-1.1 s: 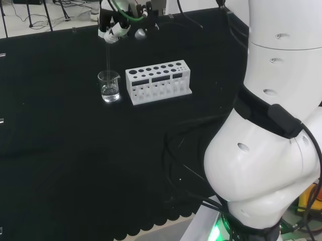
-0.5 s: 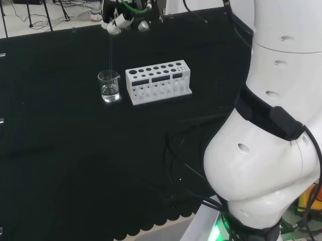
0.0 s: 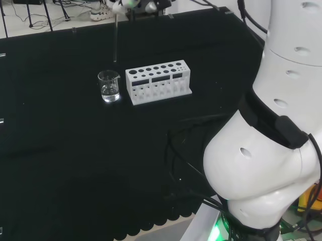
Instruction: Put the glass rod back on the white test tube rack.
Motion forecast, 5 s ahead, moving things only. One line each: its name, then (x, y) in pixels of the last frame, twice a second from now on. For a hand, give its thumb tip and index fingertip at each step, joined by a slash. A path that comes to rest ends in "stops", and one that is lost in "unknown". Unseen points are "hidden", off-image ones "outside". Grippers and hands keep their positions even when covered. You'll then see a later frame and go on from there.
clear glass rod: (116, 33) (137, 30) (158, 27) (170, 31) (177, 34) (174, 38) (174, 43) (175, 50) (175, 57) stops
five-fingered robot hand: (118, 9)/(113, 5) (140, 7)/(134, 2) (161, 5)/(156, 0) (174, 8)/(169, 3) (180, 12)/(175, 7) (178, 16)/(173, 11) (177, 22)/(172, 17) (179, 29)/(173, 24) (180, 37)/(174, 32) (176, 38)/(170, 33) (174, 36)/(169, 32)

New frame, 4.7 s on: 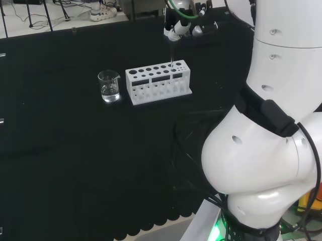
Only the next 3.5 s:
five-fingered robot hand: (173, 37)/(168, 32) (175, 36)/(170, 31) (175, 38)/(170, 34) (177, 36)/(172, 31) (179, 36)/(171, 29) (181, 36)/(171, 27) (182, 35)/(172, 25) (183, 34)/(172, 24)

